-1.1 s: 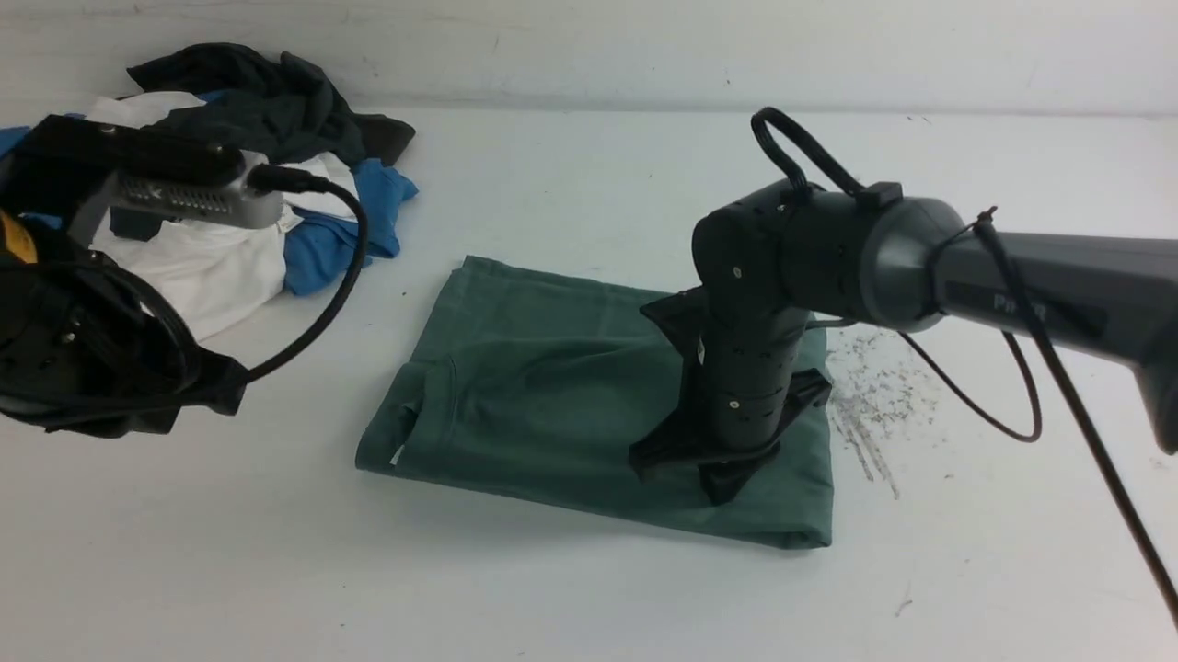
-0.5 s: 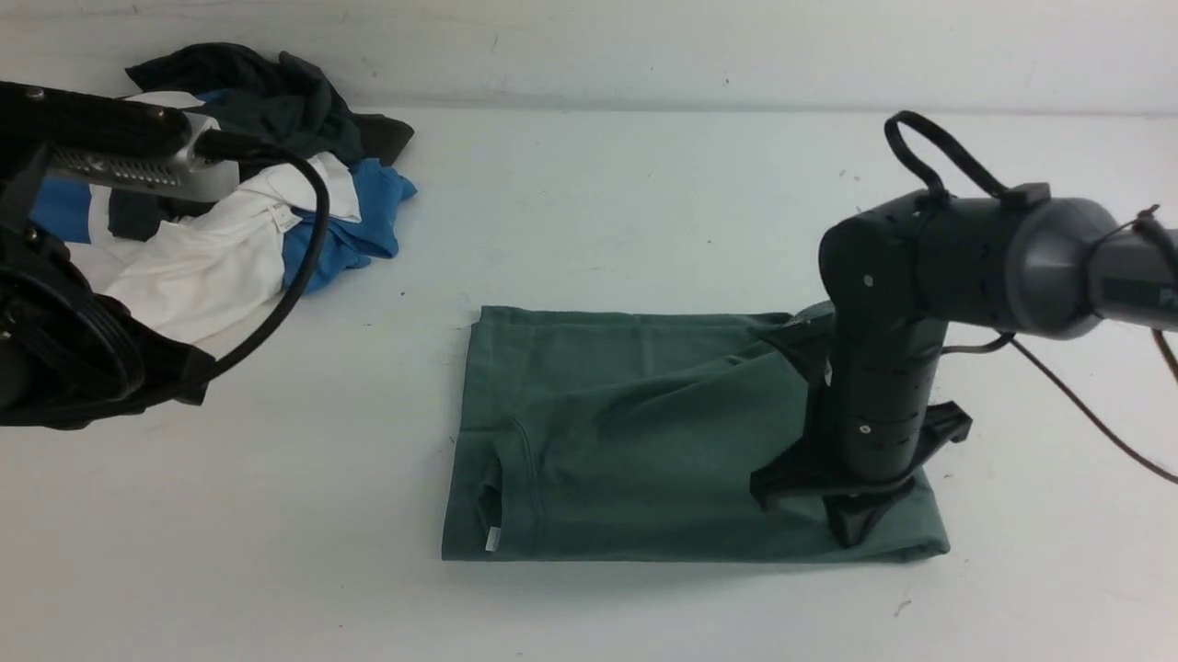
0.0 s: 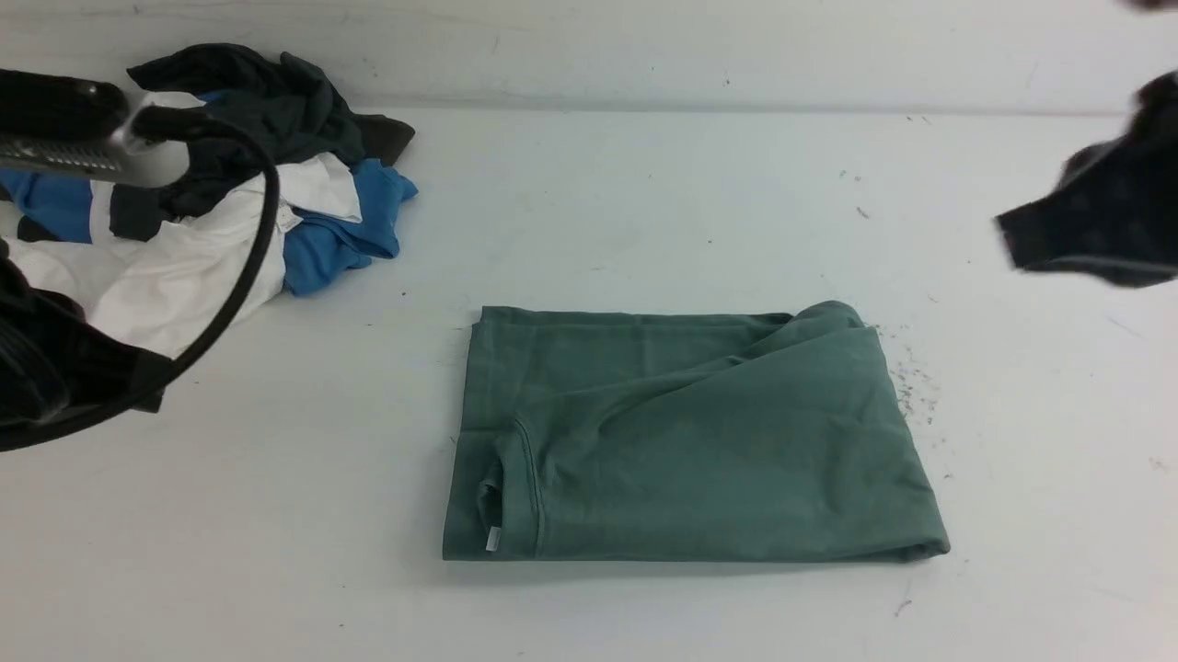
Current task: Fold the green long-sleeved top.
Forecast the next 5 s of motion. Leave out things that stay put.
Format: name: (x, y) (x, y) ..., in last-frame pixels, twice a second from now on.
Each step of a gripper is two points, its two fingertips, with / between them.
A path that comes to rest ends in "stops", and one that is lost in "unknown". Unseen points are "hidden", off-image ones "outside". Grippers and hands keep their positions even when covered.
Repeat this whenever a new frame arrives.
robot's left gripper: (102, 388)/(102, 388) (94, 491)/(94, 491) (81, 490)/(81, 490) (13, 586)/(13, 586) (26, 579)/(26, 579) outside (31, 589)/(31, 589) (48, 660)/(48, 660) stops
robot's right gripper: (1028, 252)/(1028, 252) outside outside outside outside stops

